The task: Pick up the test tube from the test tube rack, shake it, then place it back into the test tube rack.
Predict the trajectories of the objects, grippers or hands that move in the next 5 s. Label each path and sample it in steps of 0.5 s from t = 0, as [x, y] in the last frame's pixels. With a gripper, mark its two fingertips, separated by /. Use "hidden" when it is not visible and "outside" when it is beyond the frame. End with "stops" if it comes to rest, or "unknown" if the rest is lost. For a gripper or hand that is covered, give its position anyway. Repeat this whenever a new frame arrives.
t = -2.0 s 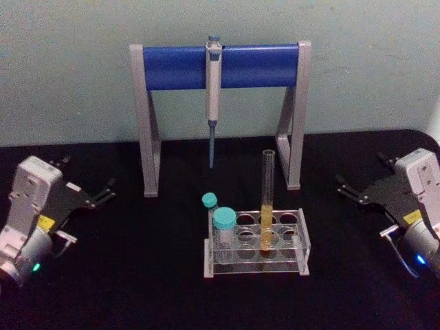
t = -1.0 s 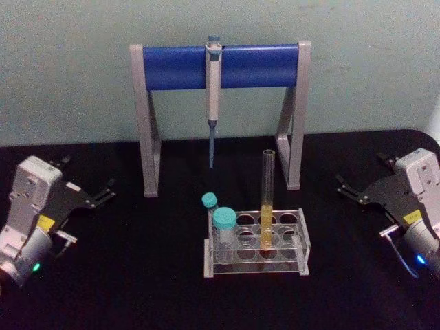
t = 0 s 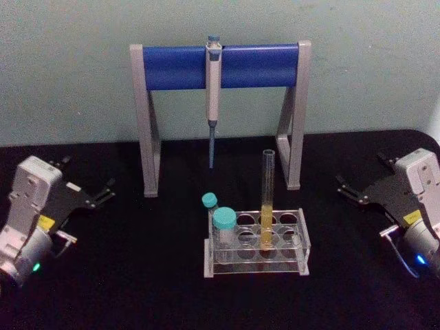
robot's right gripper: [341, 176]/[381, 155] [341, 176]/[381, 155] [340, 176]/[379, 155] [315, 182]/[353, 161] [292, 197]/[325, 175] [277, 199]/[307, 177] [259, 193]/[286, 171] [252, 186]/[279, 166] [252, 186]/[279, 166] [257, 181]/[273, 170] [263, 178]/[270, 174]

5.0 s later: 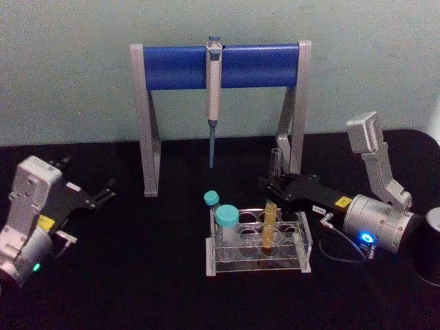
glass test tube with yellow liquid: [272, 198] [271, 197] [267, 195] [269, 177] [271, 156] [273, 152] [293, 163] [281, 169] [274, 163] [277, 152] [289, 160]
robot's right gripper: [263, 178]/[270, 174] [261, 179]/[268, 174] [255, 178]/[262, 171] [258, 161]/[265, 154] [258, 140]/[265, 132] [258, 134]/[266, 127] [285, 143]/[293, 136] [272, 157]/[279, 150] [257, 139]/[264, 132] [265, 132]/[273, 125] [284, 138]/[292, 131]

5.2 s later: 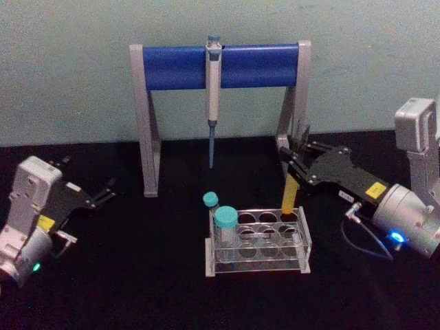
glass test tube with yellow liquid: [296, 166] [271, 169] [262, 146] [271, 142] [287, 157] [288, 158] [279, 149] [273, 142] [276, 142] [275, 143] [276, 149]
robot's right gripper: [285, 147]/[294, 141] [253, 151]/[261, 143] [253, 128]/[260, 121] [262, 124]/[270, 118] [287, 135]/[295, 129] [260, 154]/[268, 147] [246, 134]/[253, 127] [267, 124]/[275, 118] [267, 124]/[276, 119] stops

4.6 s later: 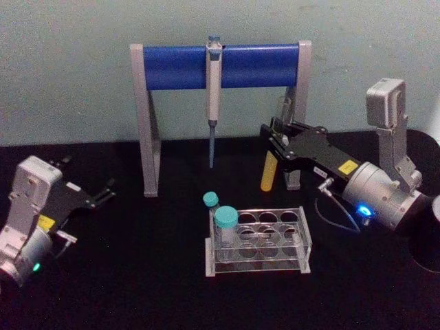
glass test tube with yellow liquid: [275, 144] [276, 150] [277, 160] [278, 170] [276, 177] [274, 183] [272, 191] [270, 198] [270, 202] [270, 202] [267, 200]
robot's right gripper: [266, 125]/[275, 120] [267, 132]/[275, 126] [272, 153]/[280, 146] [269, 156]/[277, 149] [265, 158]/[272, 151] [263, 167]/[270, 161] [262, 175]/[269, 169] [260, 181]/[267, 175] [260, 186]/[267, 180] [260, 186]/[268, 180] [254, 190]/[272, 175]

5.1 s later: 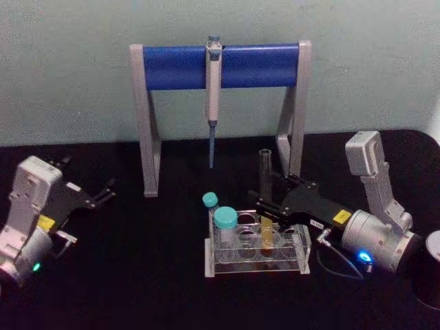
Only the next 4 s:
robot's right gripper: [252, 191]/[273, 174] [249, 195]/[278, 171] [268, 197]/[298, 171] [316, 192]/[354, 171] [326, 200]/[367, 186] [317, 211]/[355, 197] stops

